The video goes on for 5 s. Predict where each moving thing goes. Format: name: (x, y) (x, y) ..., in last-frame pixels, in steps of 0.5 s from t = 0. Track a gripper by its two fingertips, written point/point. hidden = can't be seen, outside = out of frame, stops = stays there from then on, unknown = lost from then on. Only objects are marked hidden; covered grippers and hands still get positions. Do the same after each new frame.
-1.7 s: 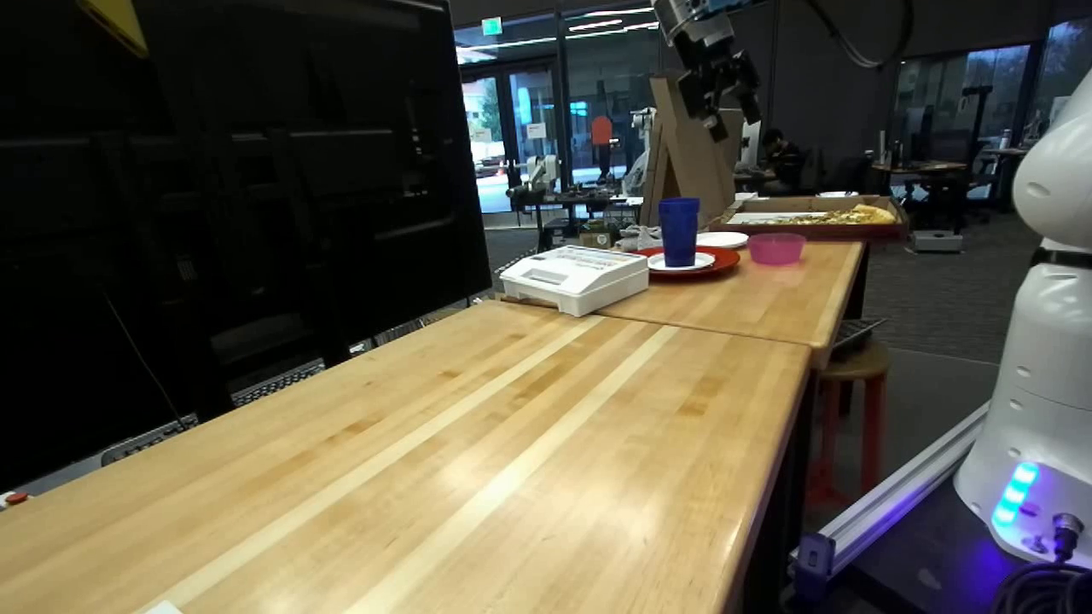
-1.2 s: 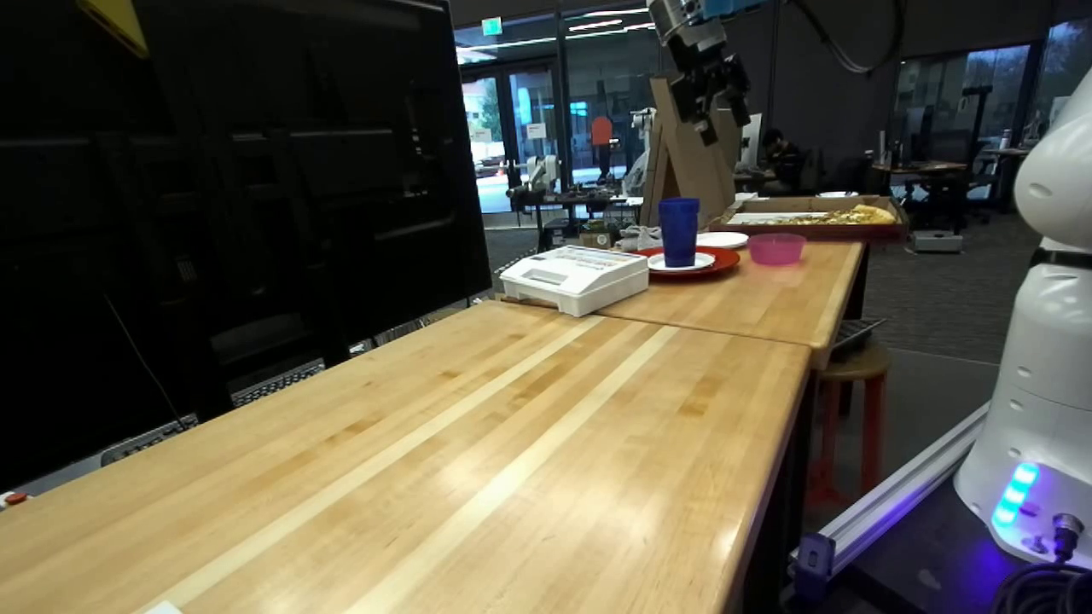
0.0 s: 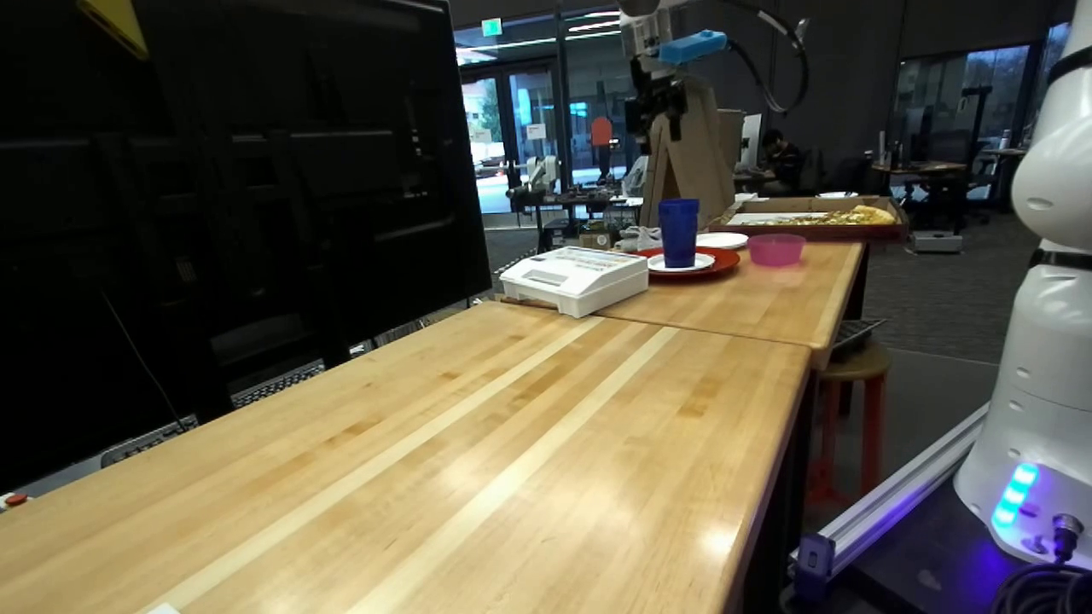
gripper: (675, 142)/(648, 156) (656, 166)/(630, 177) (658, 162)/(631, 172) (656, 162)/(629, 173) (664, 172)/(636, 182) (678, 192)/(648, 201) (683, 208)/(652, 216) (687, 213)/(657, 220) (679, 220)/(666, 223) stops

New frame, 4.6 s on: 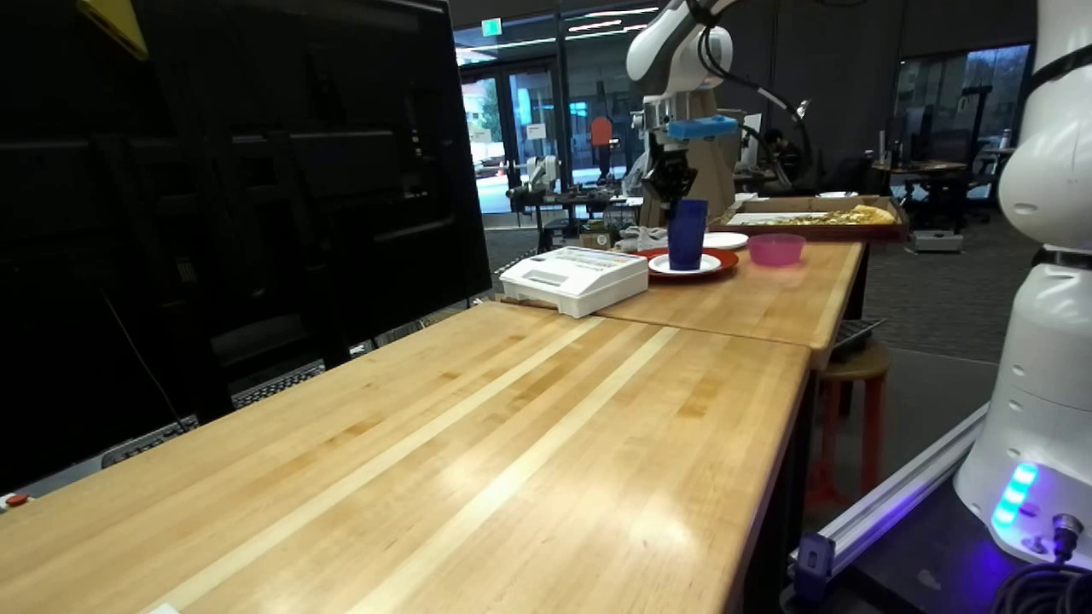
blue plastic cup: (686, 234) (687, 231) (696, 223) (706, 214) (709, 214) (701, 227) (697, 231) (693, 232) (685, 244) (679, 259) (677, 268)
gripper: (673, 220)/(671, 221) (675, 215)/(672, 216) (686, 195)/(684, 196) (696, 190)/(694, 191) (700, 202)/(698, 204) (691, 216)/(690, 217) (692, 218)/(691, 219) (690, 218)/(689, 220) (682, 227)/(681, 229) (676, 240)/(676, 241) (674, 247)/(674, 248)

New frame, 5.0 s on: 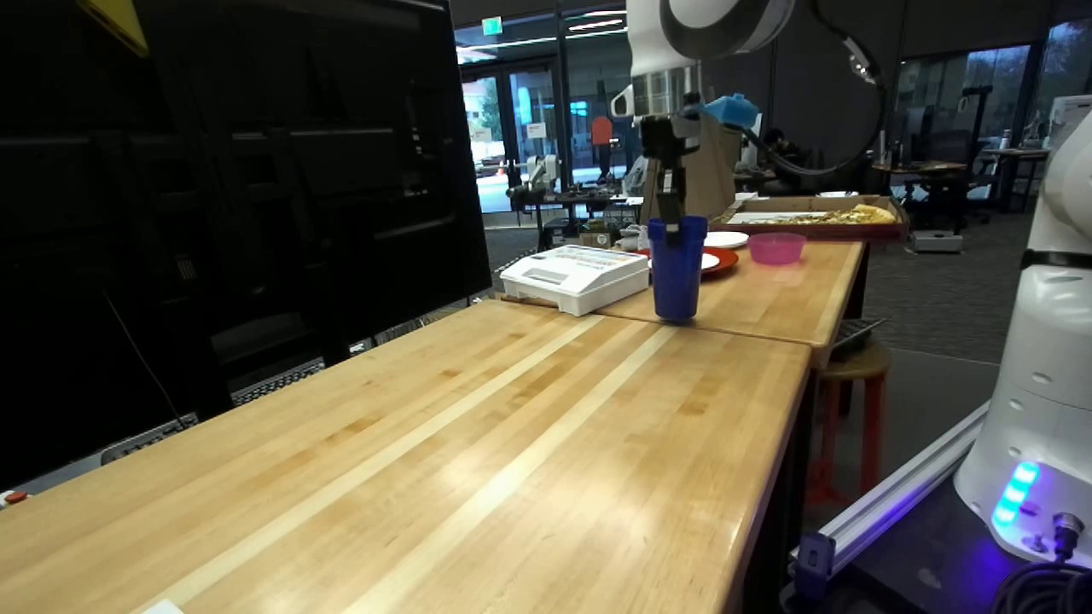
gripper: (674, 247)/(674, 248) (675, 251)/(674, 252) (676, 253)/(675, 255) (675, 248)/(673, 256) (674, 236)/(670, 253) (672, 222)/(668, 239) (681, 187)/(672, 202) (726, 164)/(704, 173) (745, 187)/(712, 190) (739, 209)/(702, 209) (744, 216)/(704, 215)

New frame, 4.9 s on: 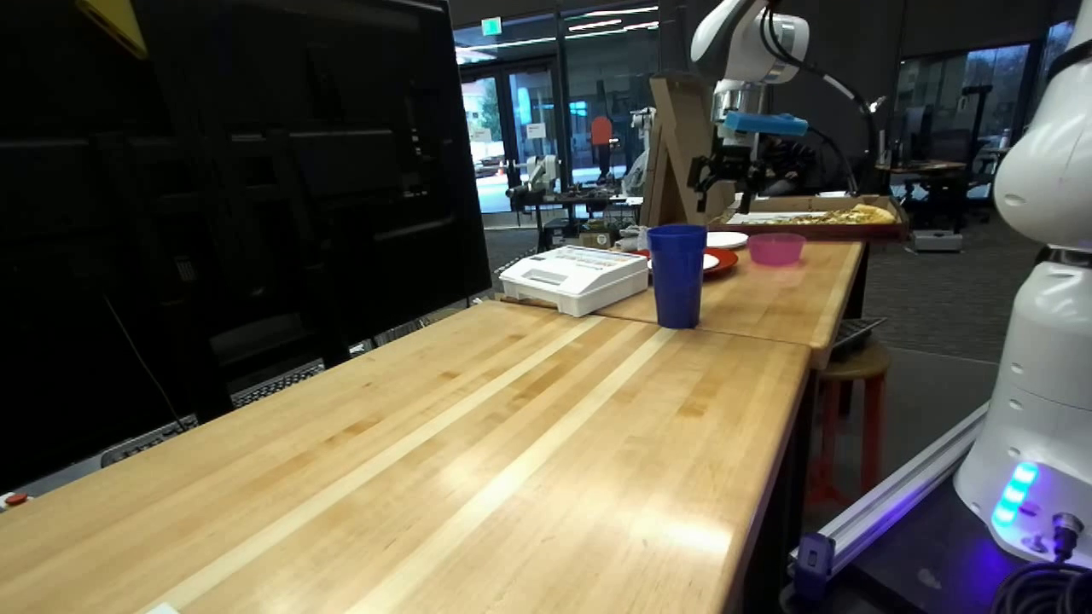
gripper: (742, 216)/(702, 215) (758, 215)/(717, 214) (775, 227)/(733, 226) (780, 229)/(739, 229) (779, 228)/(738, 228) (762, 236)/(722, 236) (765, 230)/(725, 227) (767, 234)/(728, 227) (767, 243)/(729, 236) (765, 246)/(730, 240) (754, 250)/(741, 248)

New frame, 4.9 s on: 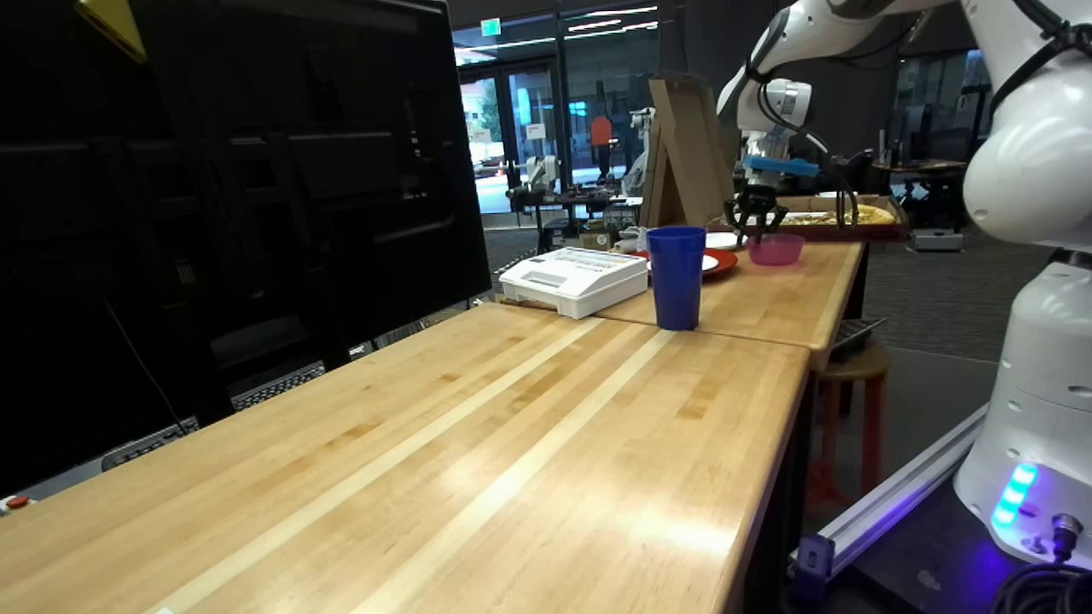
pink plastic bowl: (776, 249) (774, 248) (773, 247) (776, 246) (776, 246) (772, 244) (773, 240) (784, 236) (802, 242) (796, 240) (791, 237)
gripper: (756, 250)/(739, 247) (749, 245)/(746, 245) (750, 241)/(746, 241) (752, 239)/(750, 238) (754, 235)/(753, 235) (747, 236)/(746, 236) (749, 231)/(747, 231) (761, 230)/(759, 230) (778, 241)/(777, 241) (782, 245)/(780, 245) (773, 241)/(772, 242)

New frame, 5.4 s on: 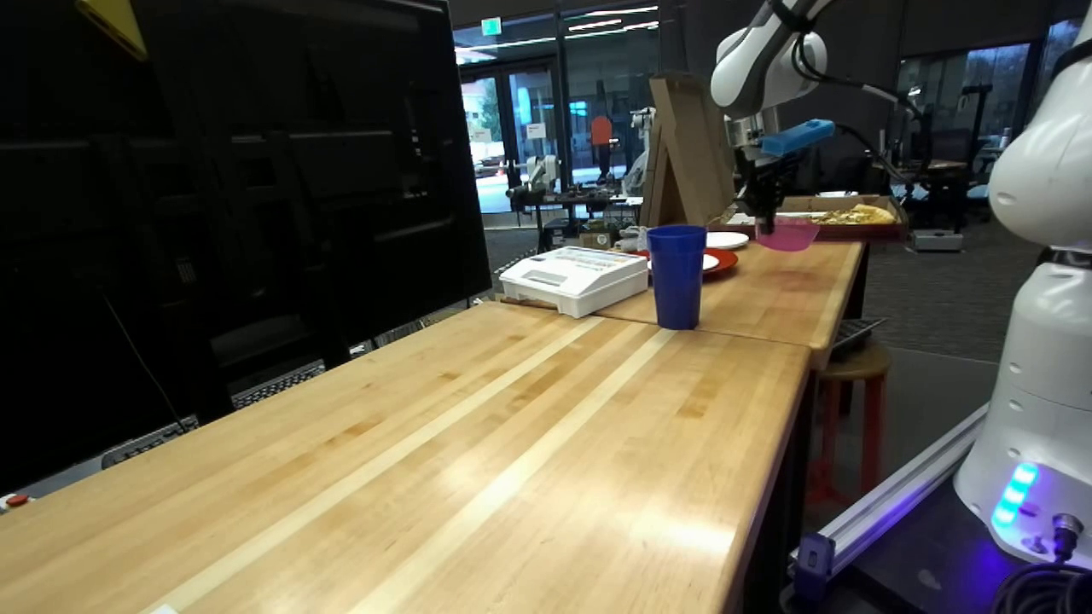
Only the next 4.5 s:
pink plastic bowl: (787, 235) (764, 223) (737, 215) (721, 217) (710, 226) (700, 237) (692, 241) (685, 243) (681, 248) (681, 251)
gripper: (769, 234)/(768, 235) (748, 221)/(747, 221) (725, 212)/(724, 212) (710, 213)/(709, 214) (697, 224)/(696, 225) (687, 234)/(686, 235) (678, 241)/(678, 241) (673, 241)/(672, 242) (670, 248)/(670, 248) (672, 250)/(671, 251)

